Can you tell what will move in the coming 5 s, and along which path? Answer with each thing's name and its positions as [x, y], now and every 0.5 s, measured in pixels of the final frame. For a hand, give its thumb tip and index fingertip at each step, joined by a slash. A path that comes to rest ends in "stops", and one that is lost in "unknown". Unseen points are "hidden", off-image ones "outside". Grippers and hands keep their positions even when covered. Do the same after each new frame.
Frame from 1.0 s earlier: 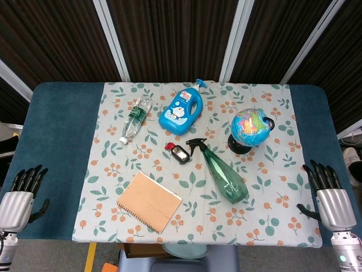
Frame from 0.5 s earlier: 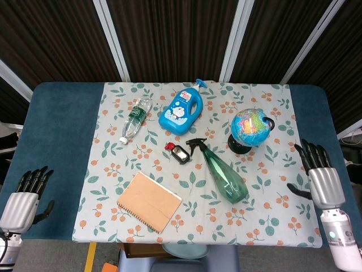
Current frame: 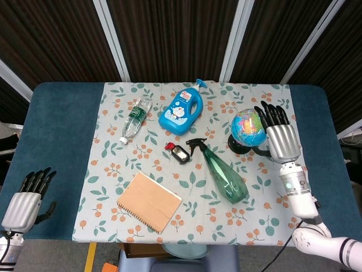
right robot hand: [252, 147]/[255, 107] [247, 142]/[249, 102] [256, 141]/[260, 102] [269, 142]/[274, 103] [273, 149]/[275, 110] [258, 150]/[258, 109] [247, 141]/[250, 101] [252, 139]/[255, 100] [266, 137]/[270, 99] [270, 137]/[274, 99] [289, 192]/[292, 152]

